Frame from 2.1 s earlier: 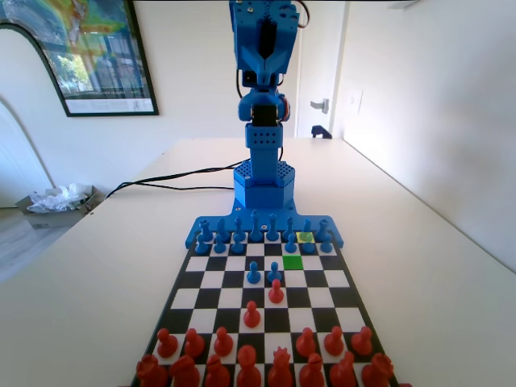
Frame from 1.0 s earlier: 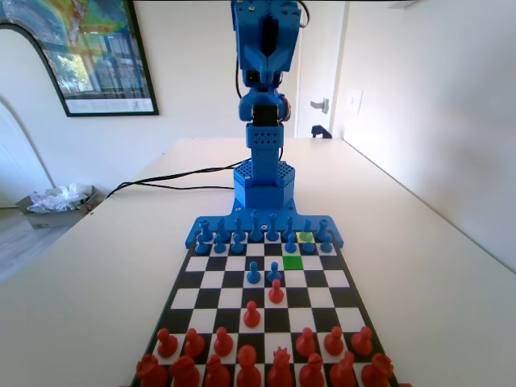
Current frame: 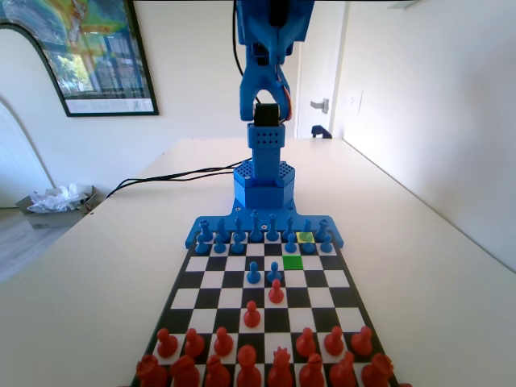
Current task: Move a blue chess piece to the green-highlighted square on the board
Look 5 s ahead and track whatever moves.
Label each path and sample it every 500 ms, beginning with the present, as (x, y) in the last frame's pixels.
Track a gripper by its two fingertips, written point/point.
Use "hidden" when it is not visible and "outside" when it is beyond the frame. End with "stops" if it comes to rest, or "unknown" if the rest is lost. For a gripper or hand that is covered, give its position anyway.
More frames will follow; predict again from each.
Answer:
gripper: (271, 102)/(272, 102) (291, 158)/(291, 158) (303, 188)/(303, 188) (318, 204)/(319, 204) (316, 211)/(316, 211) (306, 212)/(307, 212) (304, 218)/(305, 217) (304, 227)/(306, 226) (307, 226)/(309, 226) (309, 232)/(314, 230) (309, 240)/(315, 238)

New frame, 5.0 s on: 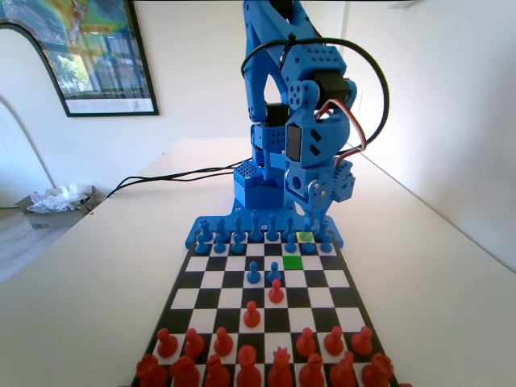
blue chess knight: (306, 231) (306, 231) (306, 231) (306, 231) (306, 231) (306, 231) (306, 229) (306, 226) (311, 219) (306, 226) (299, 238)
gripper: (309, 240)/(315, 238) (308, 238)/(314, 236) (304, 240)/(310, 238) (302, 240)/(307, 238) (305, 243)/(311, 241) (303, 243)/(307, 242) (304, 242)/(305, 242) (300, 238)/(301, 237) (307, 230)/(309, 229) (295, 230)/(297, 230) (287, 250)/(289, 249)

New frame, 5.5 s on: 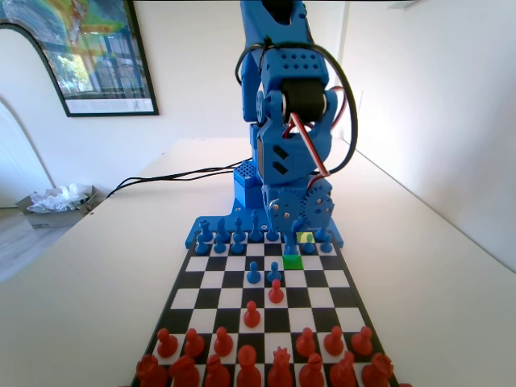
gripper: (287, 261)/(289, 261) (289, 264)/(291, 264) (289, 266)/(290, 266) (290, 269)/(292, 269) (289, 270)/(292, 269) (288, 270)/(296, 269) (303, 248)/(305, 248) (320, 186)/(321, 186) (318, 112)/(318, 112) (304, 103)/(304, 103) (284, 119)/(285, 119)

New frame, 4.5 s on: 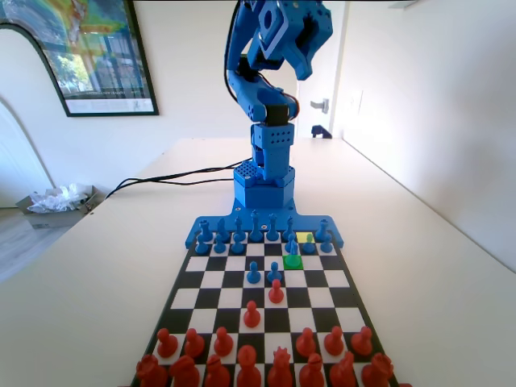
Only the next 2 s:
gripper: (304, 103)/(304, 103) (284, 119)/(285, 119) (275, 120)/(275, 120) (273, 115)/(274, 115) (266, 105)/(266, 105)

